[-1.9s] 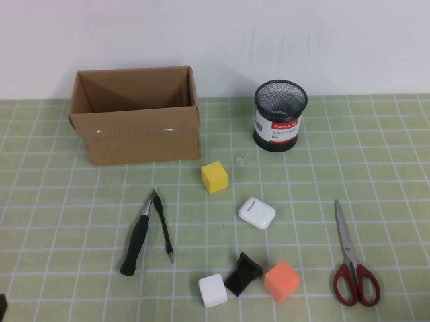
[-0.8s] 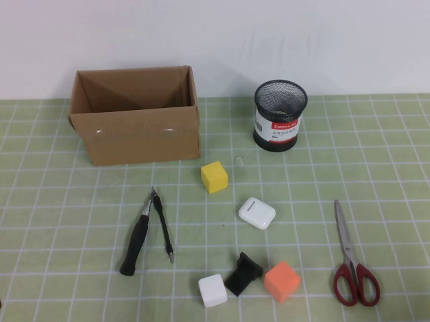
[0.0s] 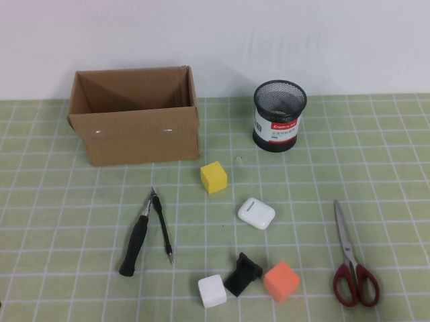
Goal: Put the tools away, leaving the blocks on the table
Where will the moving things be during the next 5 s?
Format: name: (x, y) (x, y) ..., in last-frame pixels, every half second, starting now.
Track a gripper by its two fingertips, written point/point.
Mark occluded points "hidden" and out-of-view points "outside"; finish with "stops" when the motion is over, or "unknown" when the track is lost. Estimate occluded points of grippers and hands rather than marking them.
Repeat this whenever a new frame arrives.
red-handled scissors: (352, 262) (352, 262) (352, 262) (352, 262) (352, 262) (352, 261) (351, 261) (350, 260) (301, 206) (220, 115) (171, 72)
robot's right gripper: outside outside outside outside (340, 171)/(360, 172) (339, 199)/(360, 198) (328, 226)/(348, 223) (343, 241)/(343, 241) (300, 141)/(300, 141) outside outside

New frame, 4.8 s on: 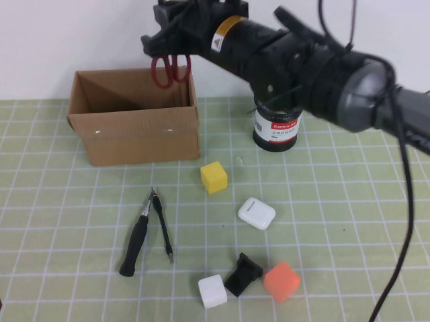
red-handled scissors: (171, 60) (169, 89) (168, 111) hidden hidden hidden hidden hidden hidden hidden hidden

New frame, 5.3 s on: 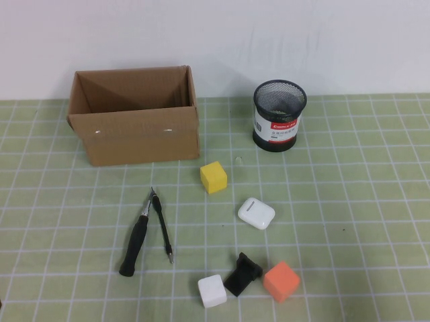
robot's left gripper: outside outside outside outside outside outside outside outside outside outside (57, 226)/(72, 224)

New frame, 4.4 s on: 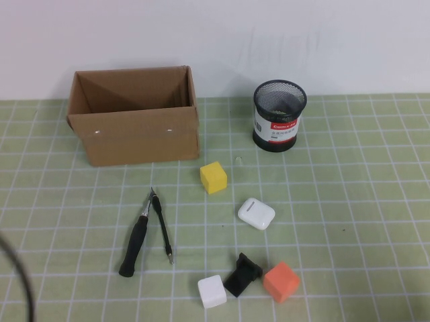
black-handled screwdriver: (137, 236) (137, 236) (137, 236) (137, 236) (137, 236) (140, 226) (144, 209) (193, 103) (210, 36) (258, 45) (277, 76)
thin black screwdriver extension shaft: (163, 225) (163, 225) (163, 225) (163, 225) (163, 225) (164, 218) (165, 208) (196, 166) stops
robot's left gripper: outside (51, 223)/(64, 221) (86, 219)/(100, 217) (114, 215)/(139, 216) (121, 232)/(145, 234) (135, 231)/(145, 232) (144, 206)/(154, 206) (193, 94)/(204, 96) (212, 18)/(223, 20) (267, 27)/(278, 31) (285, 43)/(295, 47)

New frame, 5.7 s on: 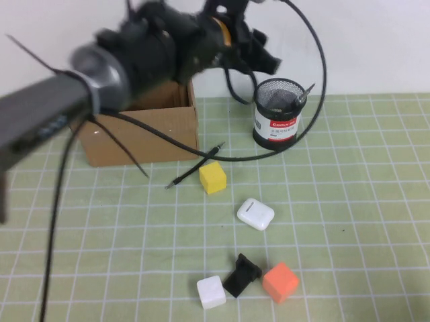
robot's left gripper: (241, 39)/(258, 48) (180, 119)/(180, 120) (182, 164)/(187, 168) (179, 175)/(196, 186) (175, 168)/(191, 179) (177, 170)/(192, 180) (181, 178)/(183, 179) (179, 171)/(180, 172) (173, 184)/(174, 185) (177, 179)/(181, 181) (173, 170)/(187, 178)

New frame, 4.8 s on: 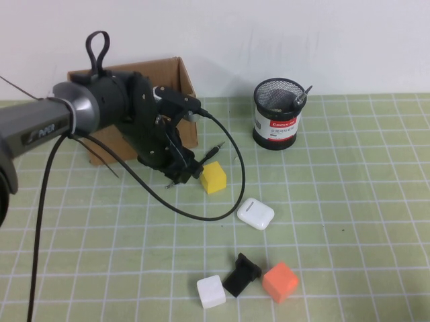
thin black screwdriver extension shaft: (196, 166) (196, 166) (196, 166) (196, 166) (196, 166) (196, 166) (196, 166) (196, 166) (203, 151) (214, 126) (224, 101)
robot's left gripper: (171, 174)/(185, 181) (174, 180)/(186, 186) (176, 183)/(187, 188) (177, 186)/(177, 186) (201, 190)/(201, 190) (193, 200)/(198, 202) (176, 175)/(183, 177) (180, 178)/(187, 180) (181, 184)/(182, 185) (180, 168)/(181, 168) (209, 118)/(210, 118)

